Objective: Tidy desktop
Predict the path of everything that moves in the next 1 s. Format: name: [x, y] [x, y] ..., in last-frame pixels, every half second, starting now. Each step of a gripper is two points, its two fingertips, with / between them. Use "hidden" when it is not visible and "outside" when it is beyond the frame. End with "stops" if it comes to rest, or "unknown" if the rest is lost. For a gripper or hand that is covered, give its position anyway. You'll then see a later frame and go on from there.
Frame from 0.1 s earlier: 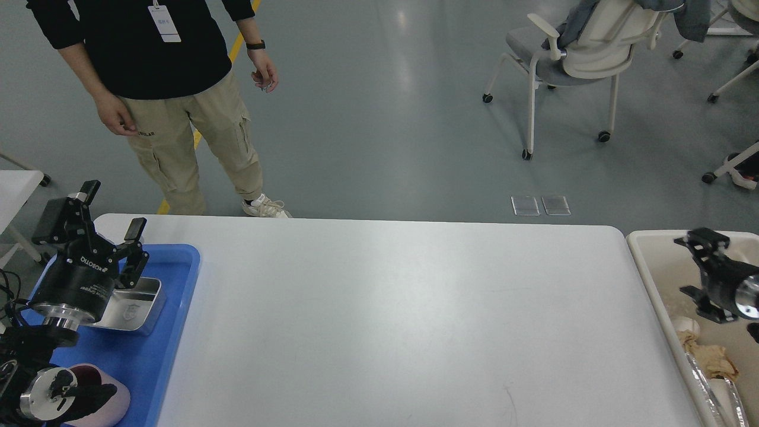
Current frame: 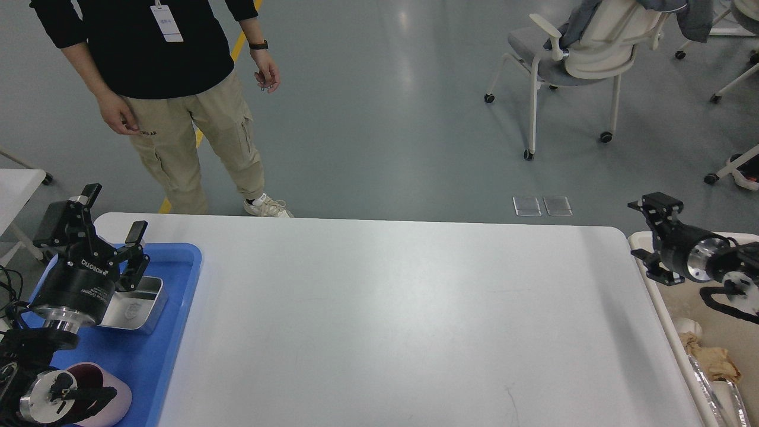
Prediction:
robot's right gripper: [637, 209]/[641, 253] [546, 105]/[513, 148] [544, 193]/[498, 220]

